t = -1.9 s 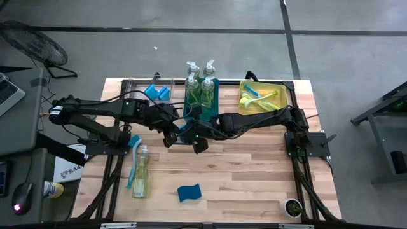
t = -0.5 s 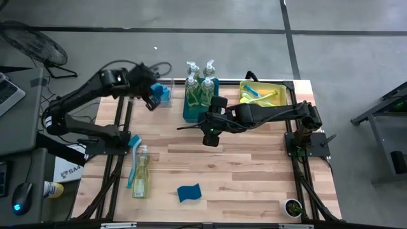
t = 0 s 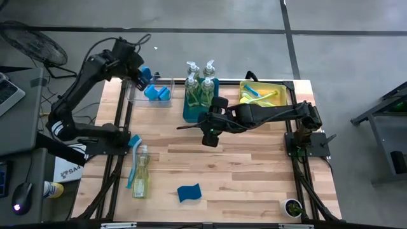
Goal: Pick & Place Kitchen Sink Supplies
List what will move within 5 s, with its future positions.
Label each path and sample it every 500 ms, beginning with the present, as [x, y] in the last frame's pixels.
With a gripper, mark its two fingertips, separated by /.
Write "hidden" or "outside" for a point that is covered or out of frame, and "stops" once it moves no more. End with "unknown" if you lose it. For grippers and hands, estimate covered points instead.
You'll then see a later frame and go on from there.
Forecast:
blue sponge: [146, 75] [146, 75] [148, 74] [151, 76] [154, 80] [155, 81] [156, 83] [157, 84] [157, 85] [158, 87] [159, 89]
robot's left gripper: [141, 75]/[141, 75] [141, 75]/[141, 75] [144, 73]/[144, 73] [148, 77]/[148, 77] [149, 80]/[149, 80] [151, 81]/[151, 81] [153, 82]/[153, 82] [153, 82]/[153, 82] [154, 84]/[154, 84] [153, 85]/[153, 85] [154, 88]/[154, 88]

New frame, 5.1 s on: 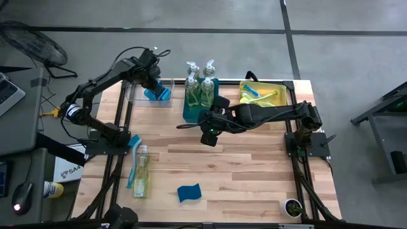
robot's left gripper: [155, 87]/[155, 87] [154, 87]/[155, 88] [153, 87]/[157, 90] [154, 82]/[157, 85] [158, 89]/[161, 93] [150, 105]/[151, 110] [147, 122]/[147, 127] [148, 129]/[147, 134] stops
robot's right gripper: [202, 124]/[206, 114] [202, 124]/[206, 114] [202, 124]/[206, 114] [203, 125]/[206, 116] [201, 135]/[205, 126] [200, 156]/[207, 149] [197, 181]/[203, 178] [197, 187]/[203, 184] [194, 191]/[200, 188] stops

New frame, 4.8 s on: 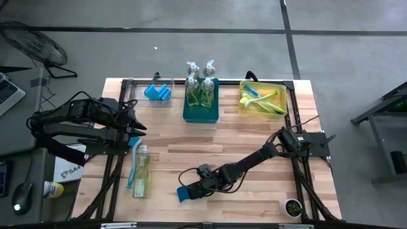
blue sponge with dark scouring side: [189, 193] [189, 193] [186, 193] [185, 191] [179, 178] [174, 152] [172, 130] [174, 124] [173, 121] [171, 120] [170, 119]
robot's left gripper: [146, 130]/[146, 134] [146, 130]/[146, 134] [146, 129]/[146, 134] [145, 130]/[145, 135] [146, 130]/[145, 135] [151, 125]/[151, 130] [156, 123]/[156, 128] [160, 120]/[159, 125] [160, 119]/[160, 124] [165, 119]/[165, 124] [165, 120]/[165, 121]
robot's right gripper: [194, 190]/[200, 187] [195, 190]/[200, 188] [193, 192]/[197, 190] [196, 189]/[196, 189] [186, 175]/[186, 175] [180, 151]/[180, 151] [182, 129]/[182, 129] [184, 123]/[184, 123] [186, 119]/[186, 119] [182, 118]/[182, 118] [182, 117]/[182, 117]

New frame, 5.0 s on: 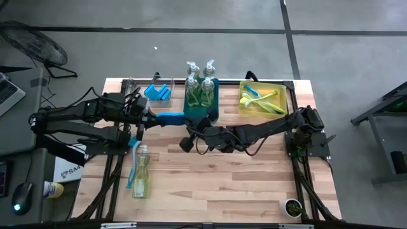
blue sponge with dark scouring side: [170, 119] [165, 108] [159, 97] [152, 86] [148, 84] [146, 88] [148, 87] [149, 88] [150, 89] stops
robot's left gripper: [165, 120]/[165, 121] [165, 118]/[165, 118] [154, 100]/[154, 101] [147, 91]/[147, 91] [140, 83]/[140, 83] [141, 88]/[141, 88] [146, 89]/[146, 89] [148, 91]/[148, 91] [146, 91]/[146, 92] [148, 92]/[148, 92] [148, 92]/[152, 94]
robot's right gripper: [182, 117]/[182, 117] [179, 120]/[183, 114] [198, 108]/[206, 98] [201, 114]/[208, 104] [204, 125]/[209, 115] [206, 122]/[212, 113] stops

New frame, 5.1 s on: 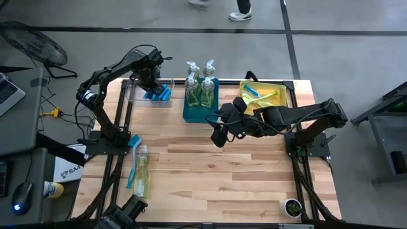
robot's left gripper: [148, 92]/[152, 94] [147, 91]/[151, 93] [149, 82]/[154, 84] [143, 75]/[148, 77] [144, 89]/[148, 92] [145, 103]/[149, 107] [140, 125]/[145, 128] [134, 142]/[139, 144] [132, 153]/[138, 154] [128, 161]/[134, 162] [132, 164]/[138, 165]

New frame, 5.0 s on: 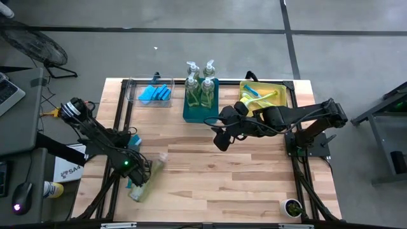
blue dish brush: [134, 160] [136, 159] [146, 145] [166, 134] [184, 131] [193, 131] [200, 131] [200, 130] [223, 108] [245, 86] [253, 81]
robot's left gripper: [132, 164]/[138, 165] [136, 165]/[138, 165] [144, 149]/[146, 150] [162, 140]/[163, 141] [186, 135]/[187, 137] [194, 134]/[194, 136] [202, 138]/[202, 140] [202, 134]/[203, 142] [190, 123]/[192, 133] [161, 103]/[165, 112] [155, 95]/[160, 103]
robot's right gripper: [212, 128]/[217, 119] [212, 129]/[217, 120] [214, 133]/[219, 124] [194, 145]/[198, 136] [191, 139]/[193, 129] [189, 131]/[192, 122] [190, 131]/[190, 127] [190, 130]/[190, 128] [200, 113]/[201, 112] [231, 90]/[232, 89] [250, 79]/[251, 78]

